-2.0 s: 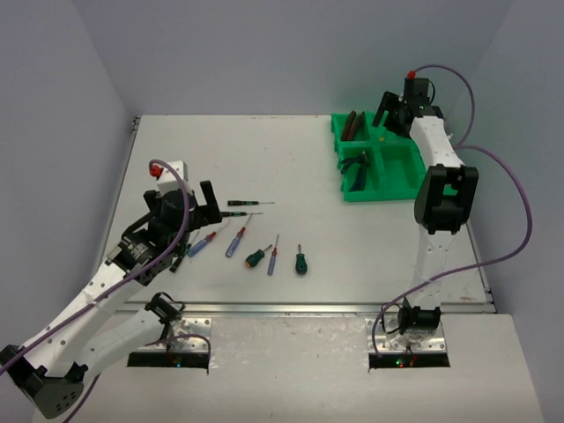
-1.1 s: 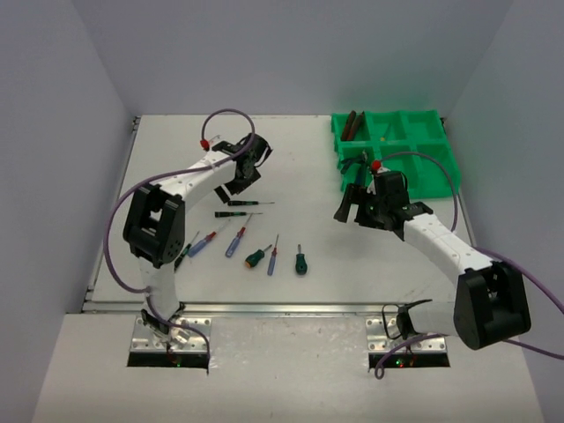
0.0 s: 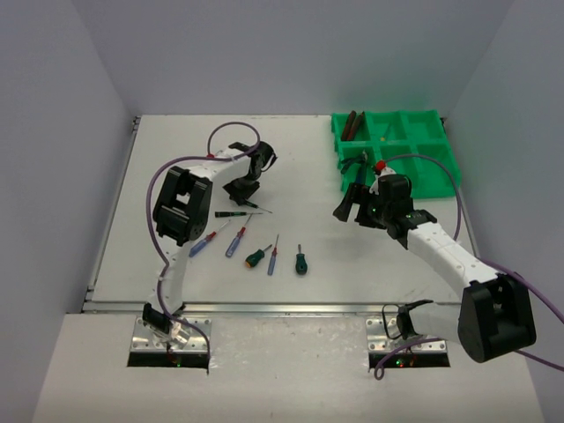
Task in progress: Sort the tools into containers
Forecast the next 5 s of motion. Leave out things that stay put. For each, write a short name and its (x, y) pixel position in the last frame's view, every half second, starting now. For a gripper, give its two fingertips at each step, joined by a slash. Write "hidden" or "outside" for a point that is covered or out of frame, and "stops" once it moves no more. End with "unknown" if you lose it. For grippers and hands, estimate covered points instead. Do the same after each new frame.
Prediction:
black-green precision screwdriver: (251, 204) (263, 200) (319, 190) (323, 201) (323, 199) hidden hidden hidden hidden (422, 130) (422, 130)
robot's left gripper: (239, 204)/(244, 199) (254, 194)/(255, 194) (318, 179)/(319, 179) (325, 194)/(326, 193) (317, 198)/(330, 195) (245, 164)/(272, 152) (229, 223)/(257, 222) (226, 227)/(254, 227) (220, 227)/(249, 219) (216, 204)/(233, 188) (221, 212)/(230, 203)
robot's right gripper: (335, 213)/(360, 218) (331, 215)/(355, 220) (315, 217)/(325, 216) (316, 213)/(321, 213) (315, 209)/(316, 209) (373, 166)/(373, 166) (419, 127)/(419, 127) (413, 128)/(433, 134) (393, 125)/(419, 134) (339, 185)/(366, 188) (339, 196)/(366, 198)

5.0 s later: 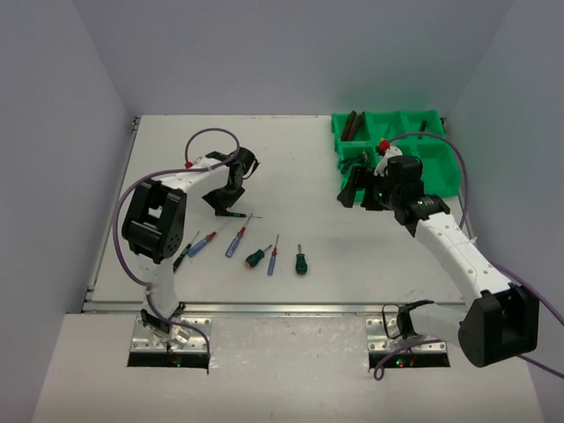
black-green precision screwdriver: (237, 214) (254, 204) (271, 192) (307, 180) (340, 169) (373, 159) hidden (420, 130) hidden hidden (423, 130)
robot's left gripper: (221, 212)/(230, 203) (227, 215)/(232, 211) (243, 203)/(244, 202) (308, 173)/(309, 173) (318, 180)/(322, 179) (267, 161)/(293, 150) (195, 189)/(229, 184) (184, 212)/(218, 208) (179, 213)/(212, 206) (159, 220)/(189, 210) (180, 238)/(198, 235)
robot's right gripper: (339, 196)/(366, 198) (338, 199)/(364, 201) (328, 201)/(351, 200) (308, 207)/(320, 205) (312, 201)/(312, 201) (341, 180)/(342, 181) (413, 139)/(414, 139) (418, 128)/(425, 130) (398, 131)/(424, 140) (335, 153)/(363, 153) (329, 194)/(352, 192)

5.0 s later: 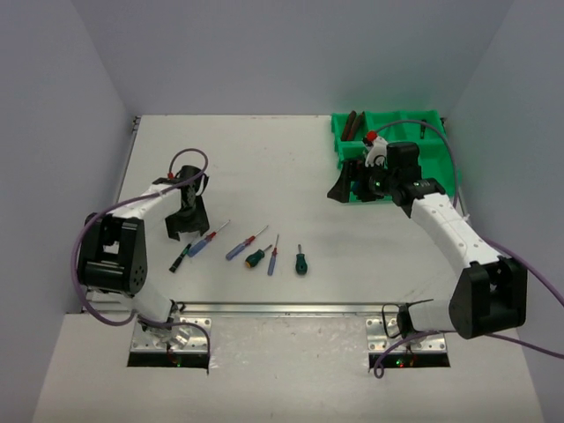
black-green precision screwdriver: (183, 253) (182, 252) (181, 251) (181, 248) (181, 237) (195, 222) (226, 211) (243, 205) (300, 182) (393, 141) (423, 130)
robot's left gripper: (181, 239)/(198, 236) (178, 246)/(192, 244) (179, 244)/(180, 244) (178, 244)/(179, 244) (174, 229)/(174, 229) (202, 203)/(203, 203) (234, 194)/(235, 194) (229, 191)/(235, 189) (162, 197)/(194, 185) (175, 209)/(207, 202) (187, 211)/(218, 206)
robot's right gripper: (329, 194)/(351, 192) (329, 193)/(351, 189) (329, 193)/(351, 189) (329, 194)/(350, 190) (317, 194)/(333, 190) (256, 226)/(267, 219) (231, 215)/(242, 207) (228, 211)/(229, 211) (297, 182)/(299, 182) (411, 125)/(413, 125) (424, 130)/(426, 130)

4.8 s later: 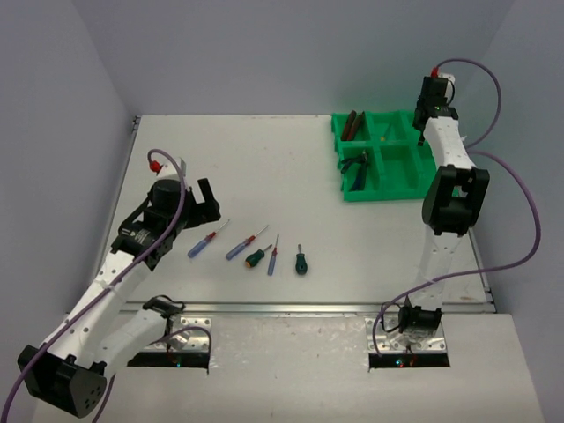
stubby green screwdriver: (300, 261) (300, 261) (300, 261) (300, 261) (300, 261) (301, 262) (307, 255) (353, 201) (386, 165) (392, 172) (392, 175)
robot's left gripper: (184, 210)/(216, 205) (189, 212)/(220, 209) (190, 213)/(222, 210) (190, 212)/(221, 209) (179, 212)/(212, 206) (180, 212)/(212, 206) (183, 212)/(215, 207) (184, 212)/(216, 207) (186, 211)/(218, 207) (186, 211)/(218, 207) (166, 212)/(199, 203)
robot's right gripper: (426, 125)/(427, 125) (428, 112)/(430, 112) (413, 115)/(433, 121) (406, 99)/(434, 108) (311, 167)/(342, 163) (298, 254)/(317, 247) (298, 264)/(299, 263) (348, 198)/(354, 199) (388, 155)/(393, 157) (374, 159)/(403, 164) (264, 229)/(294, 221)

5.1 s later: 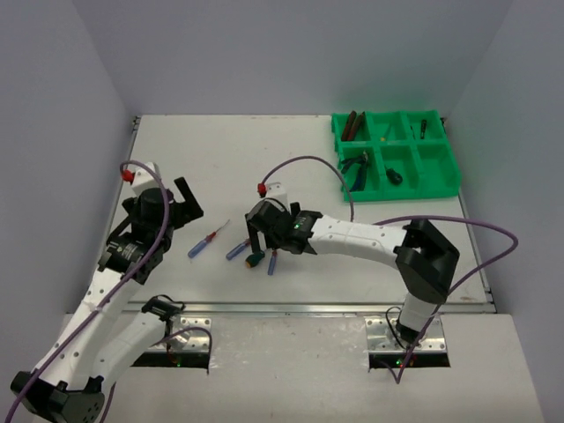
stubby green screwdriver with orange cap: (257, 256) hidden hidden hidden hidden (246, 260) (246, 255) (319, 202) (382, 172) (395, 176) hidden
robot's right gripper: (258, 239)/(288, 232) (241, 252)/(266, 251) (239, 261)/(259, 261) (235, 260)/(261, 261) (242, 249)/(265, 254) (246, 251)/(251, 253) (244, 250)/(249, 251) (311, 182)/(317, 183) (396, 154)/(402, 155) (387, 159)/(414, 160) (328, 159)/(359, 156)

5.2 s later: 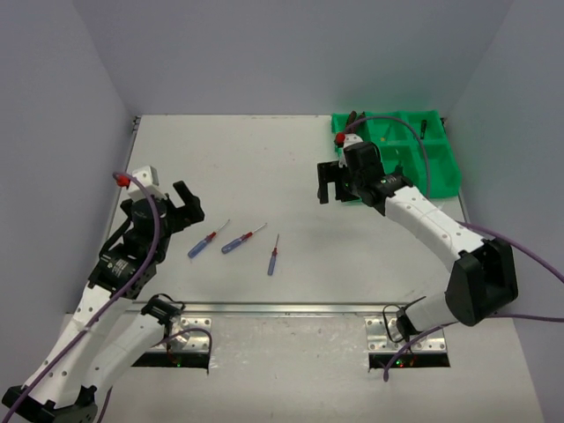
small blue and red screwdriver: (273, 256) (273, 256) (273, 256) (273, 256) (278, 249) (287, 237) hidden hidden (427, 176) stops
robot's left gripper: (164, 208)/(198, 199) (156, 207)/(189, 195) (157, 206)/(190, 195) (159, 206)/(191, 195) (159, 206)/(191, 195) (158, 206)/(191, 195) (159, 206)/(191, 195) (161, 206)/(193, 196) (175, 204)/(207, 197) (223, 225)/(250, 229) (245, 241)/(251, 243)
robot's right gripper: (319, 193)/(348, 188) (303, 211)/(330, 204) (285, 224)/(313, 216) (261, 248)/(284, 243) (269, 259)/(278, 258) (293, 227)/(294, 227) (428, 150)/(428, 150) (431, 153)/(443, 153) (401, 160)/(430, 167) (341, 215)/(366, 221) (338, 209)/(362, 213)

